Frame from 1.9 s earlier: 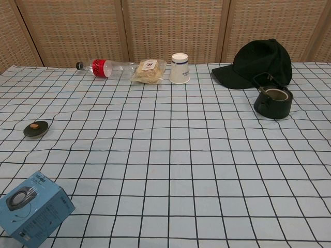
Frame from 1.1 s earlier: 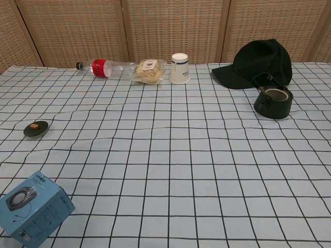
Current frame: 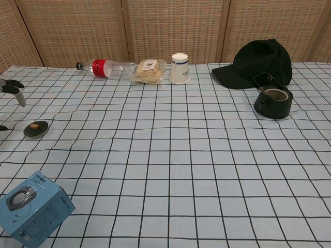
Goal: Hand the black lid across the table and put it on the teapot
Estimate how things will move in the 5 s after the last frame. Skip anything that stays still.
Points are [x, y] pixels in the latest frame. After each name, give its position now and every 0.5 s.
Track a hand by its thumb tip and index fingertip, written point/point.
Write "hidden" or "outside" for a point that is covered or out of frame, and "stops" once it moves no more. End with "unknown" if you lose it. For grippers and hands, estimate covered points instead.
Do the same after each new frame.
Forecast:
black teapot lid: [36, 129] [36, 129] [35, 130] [39, 125] [74, 102] [135, 96] [173, 113] [175, 127] stops
left robot hand: [7, 129]/[24, 105] [21, 135]/[37, 114] [29, 139]/[44, 121] [33, 134]/[48, 116] [68, 112]/[83, 93] [128, 105]/[143, 87] [166, 120]/[182, 96] [161, 119]/[183, 78] [34, 102]/[50, 40] outside outside

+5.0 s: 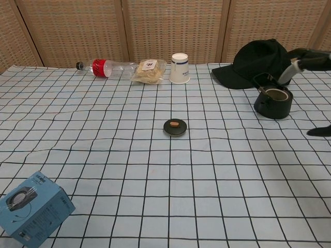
black teapot lid: [175, 127] [175, 127] [175, 127] [175, 127] [175, 127] [175, 128] [180, 124] [206, 99] [264, 78] [286, 83] [283, 88]
right robot hand: [308, 133]/[280, 83] [207, 130]/[190, 93] [188, 137]/[176, 104] [178, 139]/[168, 110] [175, 138]/[166, 115] [176, 138]/[168, 120] [180, 135]/[172, 116] [206, 109]/[197, 90] [263, 87]/[255, 69] [284, 91]/[277, 75] [282, 96]/[276, 78]

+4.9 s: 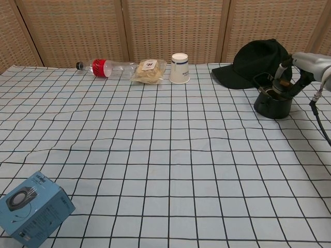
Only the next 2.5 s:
black teapot lid: [284, 87] [280, 91] [278, 93] stops
right robot hand: [282, 96]/[276, 79] [282, 98]/[276, 73] [289, 96]/[280, 73] [302, 89]/[288, 82] [299, 99]/[285, 92] [298, 92]/[284, 83]

